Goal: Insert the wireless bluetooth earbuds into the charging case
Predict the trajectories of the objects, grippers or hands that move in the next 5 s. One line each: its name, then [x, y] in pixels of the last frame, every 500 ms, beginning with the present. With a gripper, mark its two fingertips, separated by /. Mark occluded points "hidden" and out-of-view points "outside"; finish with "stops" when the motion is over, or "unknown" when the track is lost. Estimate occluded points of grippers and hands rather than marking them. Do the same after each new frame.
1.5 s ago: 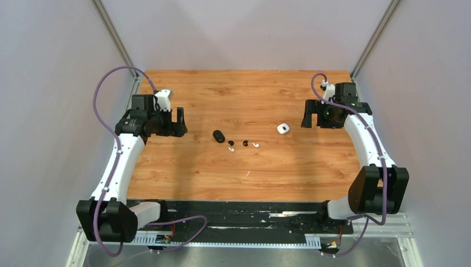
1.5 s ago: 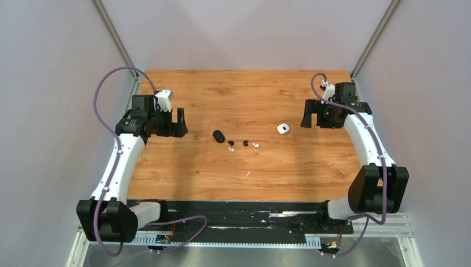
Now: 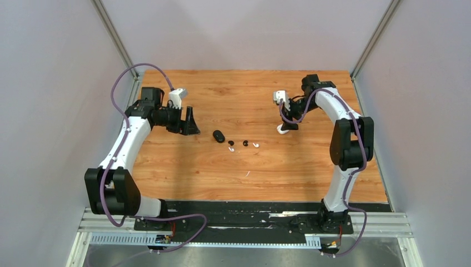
white charging case: [283, 128] [283, 128] [283, 128] [283, 128] [273, 115] [252, 102] [244, 99] [243, 99] [240, 106] [237, 119] [237, 122]
robot's left gripper: [187, 129]/[199, 132] [188, 131]/[200, 133] [188, 131]/[200, 133] [189, 131]/[201, 132] [198, 128]/[209, 129] [226, 98]/[235, 103] [236, 99]/[242, 104] [241, 102]/[243, 103] [241, 107]/[242, 109] [235, 121]/[235, 125] [237, 124]/[237, 128]
robot's right gripper: [281, 129]/[281, 116] [285, 136]/[280, 124] [287, 137]/[283, 126] [287, 136]/[285, 126] [280, 129]/[280, 120] [245, 109]/[249, 98] [241, 107]/[246, 96] [240, 107]/[245, 96] [240, 119]/[247, 96] [245, 126]/[246, 109] [242, 127]/[243, 113]

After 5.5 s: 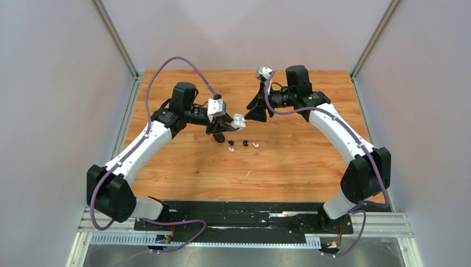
robot's left gripper: [236, 125]/[236, 129] [238, 122]/[238, 126] [238, 121]/[239, 126] [240, 121]/[240, 125] [238, 119]/[239, 125] [232, 105]/[238, 112] [237, 116]/[241, 116] stops

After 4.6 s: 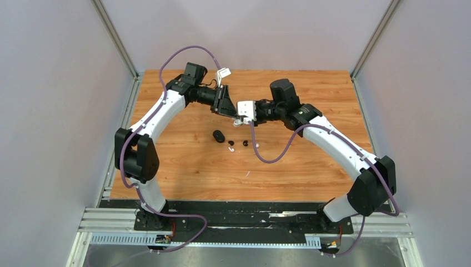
white charging case: [240, 120] [240, 120] [237, 119] [228, 120] [217, 122] [217, 122] [217, 123] [217, 124] [213, 124] [209, 125] [209, 125]
robot's left gripper: [239, 117]/[241, 117] [239, 117]/[240, 117] [236, 116]/[237, 117] [218, 114]/[219, 115] [216, 120]/[217, 120] [215, 120]/[217, 121] [215, 122]/[217, 122] [215, 121]/[217, 122] [209, 121]/[211, 121] stops
robot's right gripper: [240, 114]/[240, 113] [241, 115]/[241, 112] [255, 110]/[258, 97] [259, 143]/[260, 136] [259, 152]/[258, 146] [258, 151]/[256, 145] [257, 149]/[256, 144] [256, 148]/[255, 143] [243, 140]/[245, 134] [250, 143]/[251, 136] [256, 148]/[255, 141]

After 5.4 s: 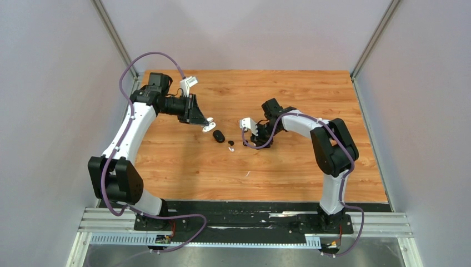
white charging case: [209, 125] [209, 125] [210, 127] [206, 126] [203, 125] stops
white earbud: hidden hidden hidden hidden hidden [264, 150] [264, 150] [262, 150] [259, 148] [276, 149] [280, 149]
robot's left gripper: [207, 123]/[208, 123] [207, 123]/[208, 123] [207, 124]/[209, 124] [207, 122]/[209, 122] [201, 120]/[203, 121] stops
robot's right gripper: [256, 149]/[256, 144] [256, 147]/[256, 147] [266, 148]/[267, 148] [269, 132]/[273, 134] [263, 130]/[262, 123] [268, 155]/[263, 149] [266, 152]/[261, 147] [264, 152]/[260, 148] [259, 149]/[257, 147] [273, 148]/[275, 147] [275, 145]/[282, 142]

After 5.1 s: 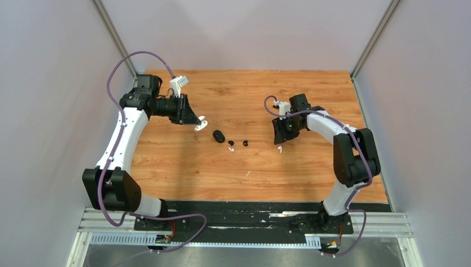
white charging case: [201, 124] [201, 124] [201, 124] [201, 124] [201, 124] [201, 124] [201, 123] [202, 123] [211, 122] [224, 116] [228, 119]
white earbud: [280, 149] [280, 149] [280, 149] [280, 149] [280, 149] [280, 149] [280, 149] [280, 148] hidden [238, 119] [235, 118]
robot's left gripper: [199, 121]/[200, 122] [199, 122]/[200, 122] [199, 122]/[200, 122] [199, 122]/[200, 122] [199, 122]/[200, 122] [199, 121]/[200, 122] [199, 121]/[201, 122] [199, 121]/[201, 121] [205, 119]/[206, 119] [224, 112]/[225, 112] [227, 118]/[228, 118]
robot's right gripper: [275, 143]/[281, 140] [276, 147]/[277, 141] [277, 148]/[277, 142] [278, 150]/[278, 145] [279, 150]/[279, 146] [278, 149]/[279, 145] [279, 148]/[280, 144] [280, 147]/[280, 144] [272, 126]/[272, 124] [242, 120]/[243, 117] [233, 117]/[233, 115]

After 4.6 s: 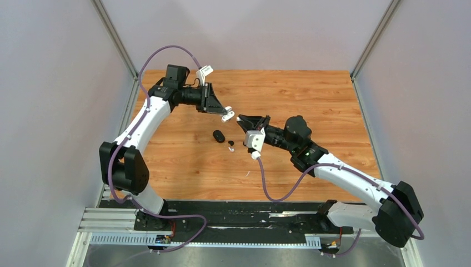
white charging case: [227, 114] [229, 120] [229, 122] [229, 122] [229, 123] [228, 124] [228, 123] [228, 123] [228, 125] [227, 127] [226, 130]
white earbud: [238, 119] [233, 117] [233, 119] [232, 119] [231, 121] [231, 122] [230, 123] hidden hidden hidden hidden
robot's left gripper: [226, 112]/[227, 112] [227, 119]/[228, 118] [228, 120]/[229, 120] [228, 120]/[229, 120] [228, 122]/[229, 121] [228, 121]/[228, 121] [228, 121]/[229, 121] [228, 121]/[228, 120] [228, 121]/[228, 120] [227, 123]/[227, 123] [226, 127]/[226, 127]
robot's right gripper: [238, 120]/[238, 117] [232, 117]/[233, 114] [233, 119]/[233, 117] [233, 120]/[233, 117] [232, 123]/[232, 121] [232, 124]/[232, 122] [231, 128]/[230, 124] [229, 126]/[228, 119] [229, 128]/[228, 118] [231, 128]/[231, 116] [229, 132]/[230, 127]

